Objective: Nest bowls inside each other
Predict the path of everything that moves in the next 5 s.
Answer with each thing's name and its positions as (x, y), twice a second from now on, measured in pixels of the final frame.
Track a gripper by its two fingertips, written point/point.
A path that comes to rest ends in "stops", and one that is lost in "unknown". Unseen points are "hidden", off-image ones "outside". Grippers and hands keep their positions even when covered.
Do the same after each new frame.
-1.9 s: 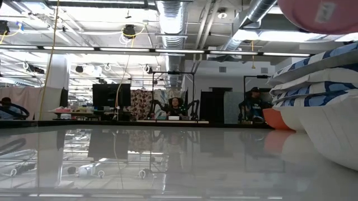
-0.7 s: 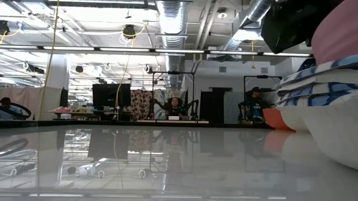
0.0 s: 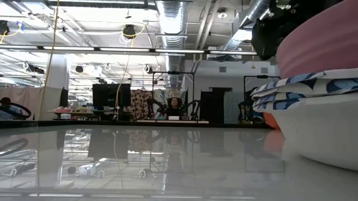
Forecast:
pink bowl: (328, 52) (324, 62) (322, 63) (321, 65) stops
stack of blue-patterned paper bowls: (318, 116) (315, 117) (311, 116) (309, 115) stops
robot's left gripper: outside outside outside outside outside outside outside outside outside outside (194, 53)/(199, 42)
robot's right gripper: (344, 125)/(339, 126) (324, 111)/(321, 112) (322, 108)/(318, 109) (320, 107)/(308, 110) (309, 77)/(297, 85) (268, 34)/(263, 49) outside/(245, 8) outside/(241, 2) (262, 44)/(263, 49) (278, 53)/(282, 56) (285, 54)/(293, 56)

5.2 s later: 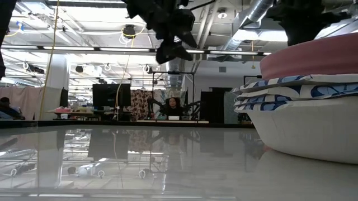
robot's left gripper: (191, 59)/(195, 48) (204, 31)/(205, 19) (197, 37)/(199, 25) (202, 29)/(204, 16) (210, 18)/(212, 4) (211, 19)/(212, 5) (207, 25)/(208, 11) (203, 30)/(205, 18) (189, 36)/(192, 28) (175, 43)/(176, 43) (166, 51)/(166, 51)
robot's right gripper: (292, 57)/(302, 57) (287, 72)/(295, 69) (277, 83)/(287, 78) (299, 82)/(308, 80) (300, 96)/(303, 96) (298, 111)/(300, 108) (294, 123)/(298, 120) (297, 125)/(300, 122) stops

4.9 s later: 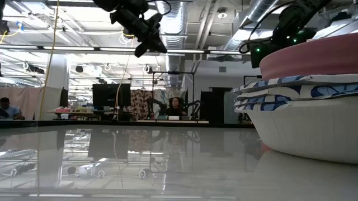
cream bowl: hidden hidden hidden hidden hidden hidden (265, 94) (260, 84) (249, 79) (243, 75) (238, 72)
robot's left gripper: (167, 51)/(167, 51) (163, 53)/(163, 53) (165, 52)/(165, 52) (158, 69)/(158, 69) (151, 70)/(151, 70) (154, 74)/(154, 74) stops
robot's right gripper: (299, 124)/(299, 124) (301, 124)/(301, 124) (286, 118)/(286, 118) (283, 114)/(283, 114) (274, 106)/(274, 106) (270, 99)/(270, 99) (255, 92)/(256, 92) (244, 81)/(244, 81) (232, 75)/(233, 75) (229, 73)/(229, 73) (228, 72)/(228, 72)

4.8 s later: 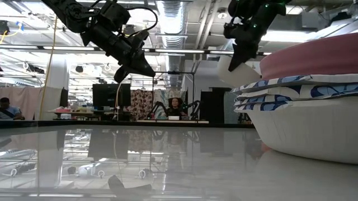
cream bowl: (239, 74) (236, 70) (233, 67) (239, 65) (251, 56) (270, 44) (282, 29) (294, 15) (308, 12) (314, 13) (314, 14)
robot's right gripper: (228, 72)/(228, 72) (232, 72)/(232, 73) (234, 68)/(234, 68) (244, 67)/(244, 67) (257, 56)/(256, 56) (279, 41)/(278, 42) outside outside outside outside outside

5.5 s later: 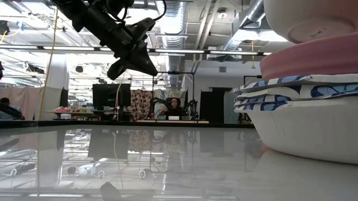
cream bowl: (316, 15) (316, 15) (315, 16) (315, 16) (317, 17) (319, 19) (317, 24) (315, 28) (313, 30) (317, 40) (318, 42)

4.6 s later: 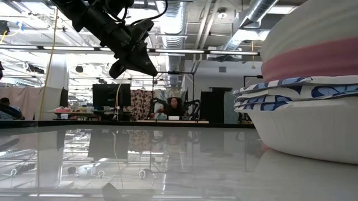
pink bowl: (320, 69) (320, 69) (318, 70) (317, 71) (315, 72) (315, 72) stops
cream bowl: (319, 42) (318, 42) (317, 43) (315, 43) (314, 43) (314, 44) (313, 44) (313, 45) (313, 45) (313, 45) (313, 55)
robot's right gripper: outside outside outside outside outside outside/(355, 19) outside outside outside outside outside

